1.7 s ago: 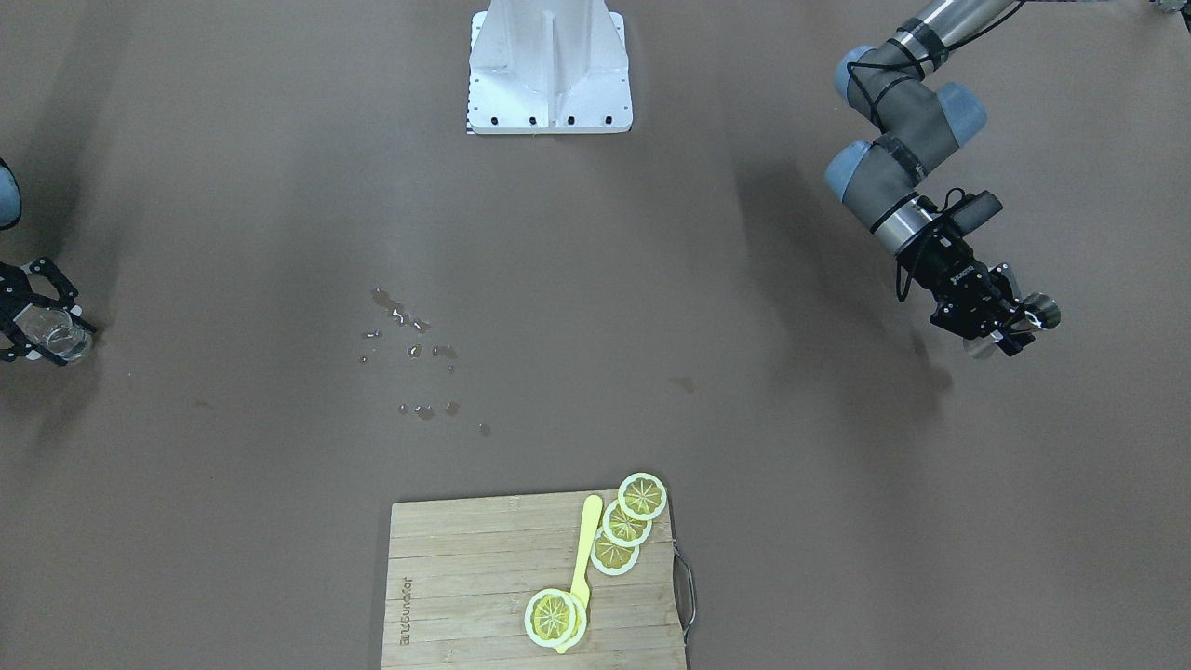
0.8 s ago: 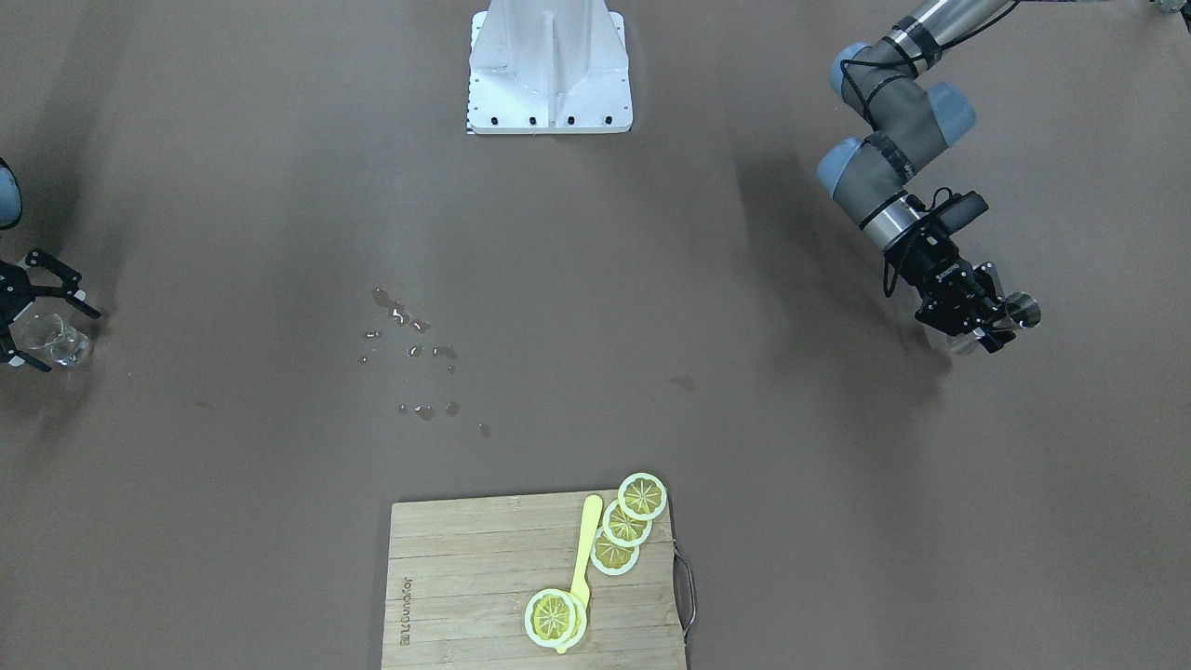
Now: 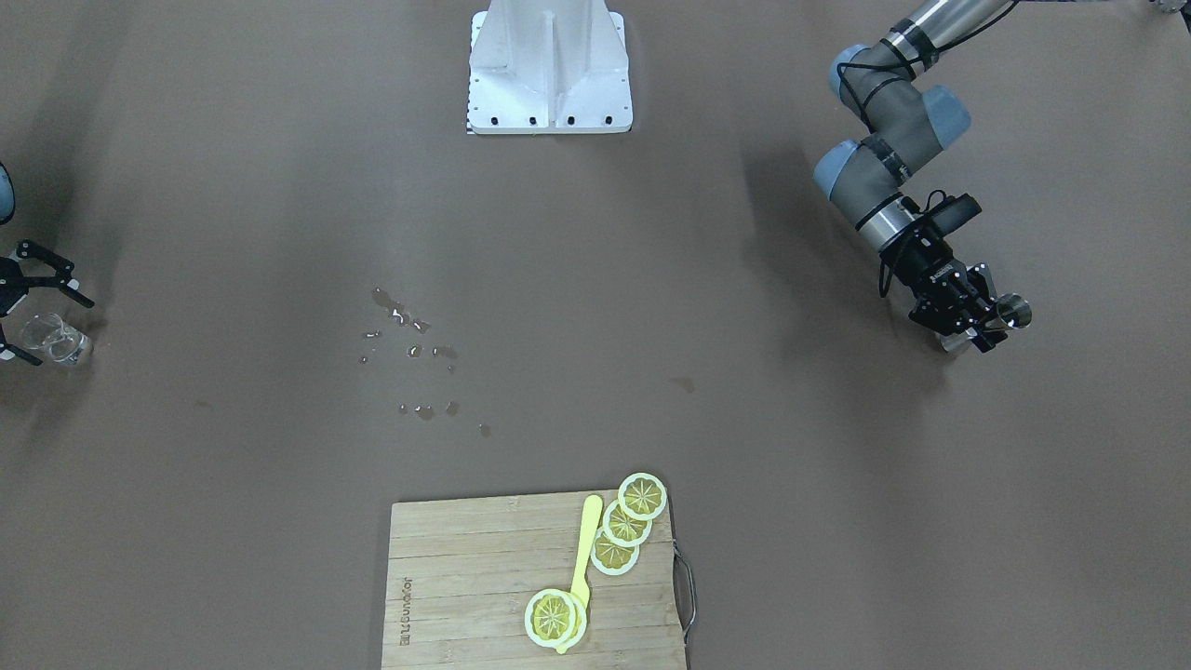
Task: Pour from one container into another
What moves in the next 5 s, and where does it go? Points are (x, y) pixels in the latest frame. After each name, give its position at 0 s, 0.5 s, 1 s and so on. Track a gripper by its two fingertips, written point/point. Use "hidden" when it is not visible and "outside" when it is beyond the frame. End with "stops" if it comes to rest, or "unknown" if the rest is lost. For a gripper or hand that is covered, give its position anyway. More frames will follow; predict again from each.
robot's left gripper: (1002, 343)/(992, 350) (1001, 342)/(987, 353) (1004, 338)/(981, 355) (1008, 322)/(964, 355) (1011, 317)/(966, 349) (1029, 300)/(984, 333) (1048, 282)/(1001, 315) (1059, 262)/(1001, 298) (1023, 260)/(953, 295) (946, 286)/(865, 297) (869, 295)/(795, 282)
robot's right gripper: (92, 310)/(44, 362) (61, 294)/(11, 347) outside outside outside outside outside outside outside outside outside

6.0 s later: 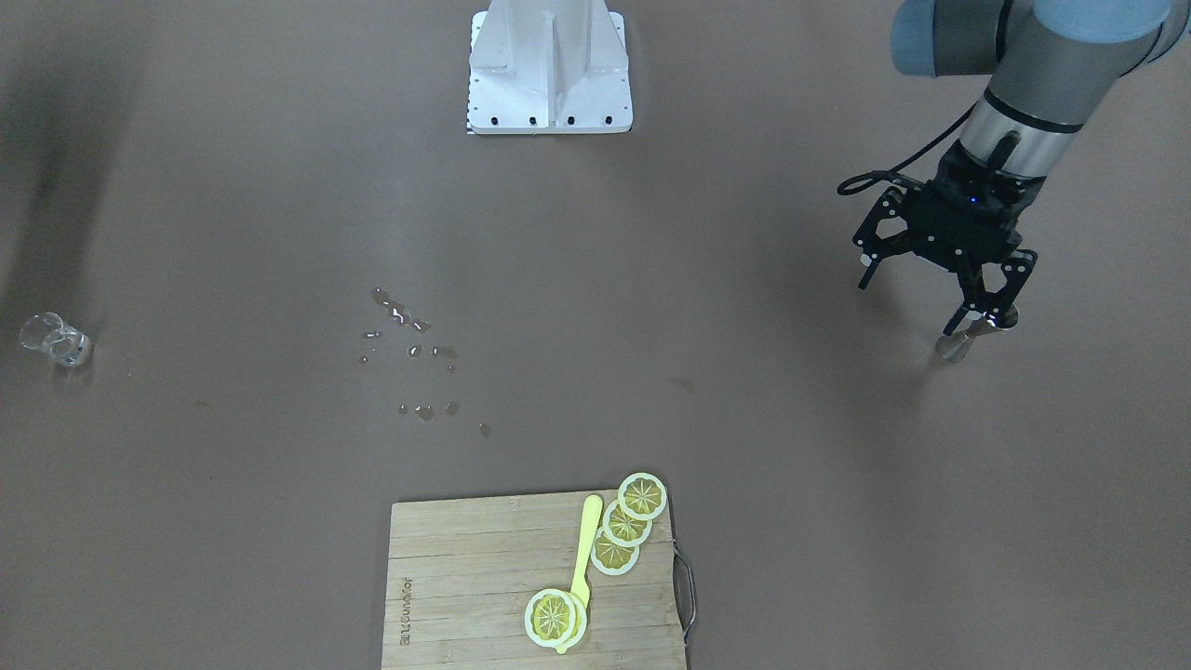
robot's left gripper: (942, 330)/(865, 288) (1032, 337)/(948, 289) (1158, 323)/(1067, 279) outside/(1151, 257) outside outside outside outside outside stops

